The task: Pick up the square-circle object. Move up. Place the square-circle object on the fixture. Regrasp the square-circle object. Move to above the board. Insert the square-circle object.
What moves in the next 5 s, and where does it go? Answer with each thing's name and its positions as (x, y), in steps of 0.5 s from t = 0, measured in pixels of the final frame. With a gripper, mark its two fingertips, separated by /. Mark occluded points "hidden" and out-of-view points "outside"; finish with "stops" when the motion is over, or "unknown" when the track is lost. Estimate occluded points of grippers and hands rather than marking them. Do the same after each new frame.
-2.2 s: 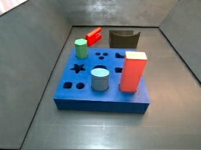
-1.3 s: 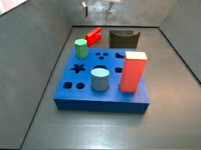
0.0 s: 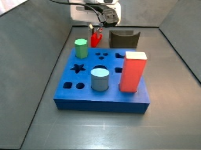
red square-circle peg: (96, 38) (98, 38) (99, 35) (99, 28) (101, 20) (105, 14) (109, 7) (117, 6) (124, 6) (127, 6) (126, 7)
gripper: (100, 38)/(92, 37) (101, 38)/(93, 37) (102, 37)/(95, 36) (103, 28)/(95, 27) (104, 18)/(95, 17) (104, 4)/(94, 3) (113, 3)/(104, 4) (122, 4)/(113, 5) (130, 4)/(120, 5) (134, 4)/(124, 5) (133, 4)/(123, 5)

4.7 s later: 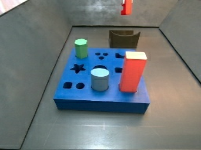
red square-circle peg: (127, 6) (126, 8) (125, 16) (125, 25) (125, 29) stops
gripper: (133, 4)/(123, 5) (133, 4)/(123, 4) (131, 13)/(122, 13) (130, 27)/(122, 27) (131, 27)/(122, 27) (138, 23)/(118, 22) (141, 7)/(120, 7) outside (145, 1)/outside (143, 2)/outside (142, 0)/outside

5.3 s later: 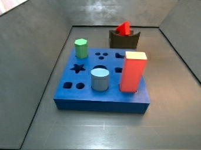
red square-circle peg: (124, 29) (124, 29) (124, 29) (124, 29) (124, 29) (124, 29) (125, 23) (126, 12) (126, 0) hidden hidden
gripper: outside outside outside (136, 8)/(116, 7) (133, 23)/(114, 23) (132, 33)/(114, 33) (128, 28)/(120, 28) (132, 10)/(123, 10) outside outside outside

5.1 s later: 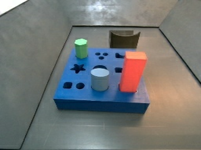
red square-circle peg: hidden hidden (98, 0) (98, 0) (99, 0) (101, 0) (101, 10) (100, 20) (100, 23) (92, 33) (79, 49)
gripper: outside outside outside outside outside outside (107, 9)/(95, 4) (103, 21)/(94, 16) (99, 24)/(96, 18) (90, 34)/(91, 27) (67, 53)/(70, 44)

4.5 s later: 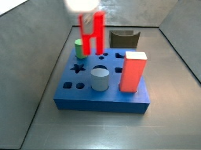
red square-circle peg: (92, 33) (79, 49) (68, 63) (70, 65) (71, 68) (72, 68) (71, 67) (68, 69) (68, 69) (69, 72) (71, 75)
gripper: (90, 34)/(91, 27) (67, 53)/(70, 44) (64, 67)/(67, 57) (61, 76)/(65, 66) (68, 71)/(72, 62) (67, 72)/(71, 62) (68, 70)/(71, 60) (64, 72)/(67, 62) (64, 72)/(68, 62) (63, 73)/(67, 63) (67, 81)/(69, 71)

